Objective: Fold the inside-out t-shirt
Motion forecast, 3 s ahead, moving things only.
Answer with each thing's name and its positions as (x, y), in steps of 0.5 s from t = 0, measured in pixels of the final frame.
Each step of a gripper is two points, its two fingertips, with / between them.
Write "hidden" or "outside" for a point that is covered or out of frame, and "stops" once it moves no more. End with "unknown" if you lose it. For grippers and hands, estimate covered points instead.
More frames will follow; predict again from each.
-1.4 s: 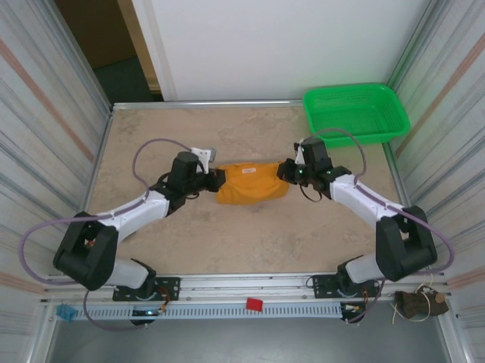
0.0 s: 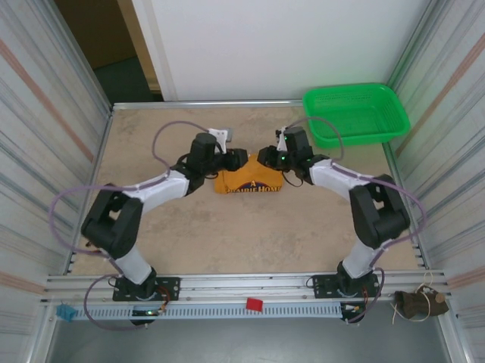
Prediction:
orange t-shirt: (249, 173) (233, 167) (204, 157) (193, 155) stops
robot's left gripper: (240, 154)/(247, 154) (228, 171)/(234, 169) (184, 154)/(191, 152) (169, 144)/(179, 142) (159, 145)/(186, 147) (149, 175)/(175, 176) (151, 167)/(175, 169)
robot's right gripper: (259, 156)/(262, 157) (262, 164)/(268, 168) (286, 144)/(297, 150) (302, 159)/(319, 168) (325, 157)/(351, 167) (324, 174)/(350, 177) (325, 169)/(350, 172)

